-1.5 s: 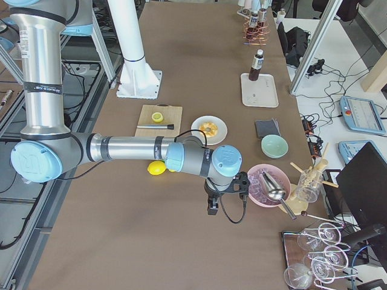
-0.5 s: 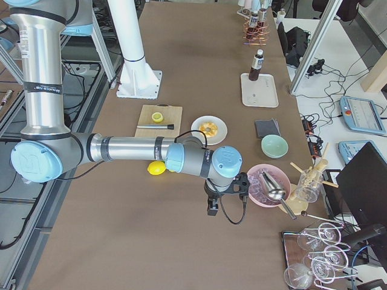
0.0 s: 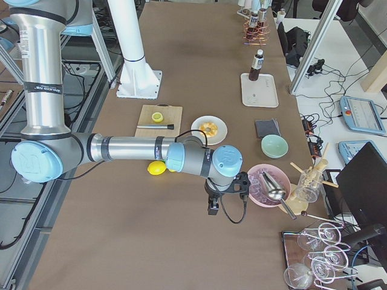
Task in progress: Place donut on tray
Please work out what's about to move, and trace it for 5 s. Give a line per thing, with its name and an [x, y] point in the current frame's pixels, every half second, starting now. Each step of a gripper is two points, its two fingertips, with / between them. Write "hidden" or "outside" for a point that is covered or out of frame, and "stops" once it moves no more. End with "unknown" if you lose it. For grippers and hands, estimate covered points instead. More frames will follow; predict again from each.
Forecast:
robot gripper: [213, 214]/[214, 204] [214, 214]/[215, 203] [214, 213]/[216, 203] [215, 213]/[216, 202] [215, 213]/[216, 202] [216, 213]/[216, 202] [217, 212]/[218, 201] [221, 207]/[222, 196] [225, 188]/[225, 178] [225, 164]/[226, 154] [215, 152]/[216, 142]

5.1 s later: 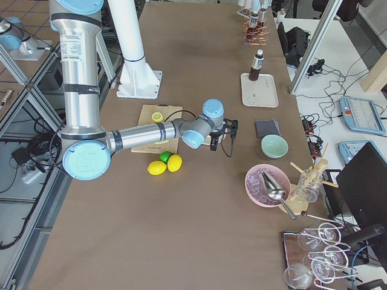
white plate: [209, 130] [209, 130] [209, 130] [208, 130] [206, 129] [208, 125] [213, 119] [228, 108] [247, 95] [255, 90] [262, 87]
yellow glazed donut: hidden hidden hidden hidden hidden hidden hidden hidden [247, 93] [255, 91] [262, 88]
robot gripper: [213, 150]/[215, 140] [209, 150]/[210, 139] [204, 151]/[206, 139] [201, 150]/[202, 139] [200, 147]/[202, 140] [201, 142]/[203, 137] [205, 138]/[207, 132] [217, 126]/[219, 121] [233, 110]/[236, 105] [240, 103]/[243, 98] [246, 97]/[249, 92]

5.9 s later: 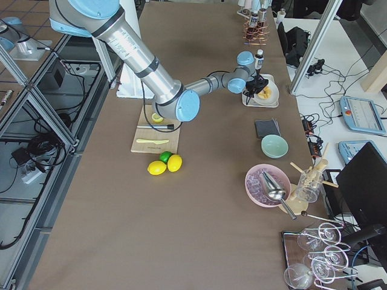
robot gripper: [247, 98]/[250, 94] [247, 93]/[251, 87] [247, 88]/[252, 81] [246, 91]/[251, 82] [243, 109]/[246, 100] [239, 135]/[241, 126] [233, 170]/[235, 161] [228, 191]/[230, 182] [224, 203]/[225, 193] [220, 212]/[222, 202] [218, 210]/[219, 200]

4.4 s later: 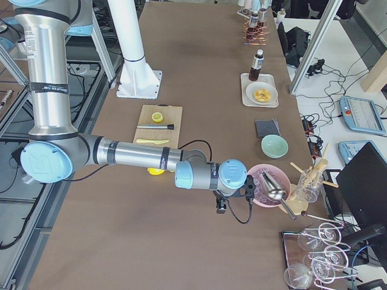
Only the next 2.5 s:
robot gripper: [221, 213]/[222, 202] [218, 210]/[220, 200] [216, 211]/[217, 201] [213, 214]/[215, 203] stops

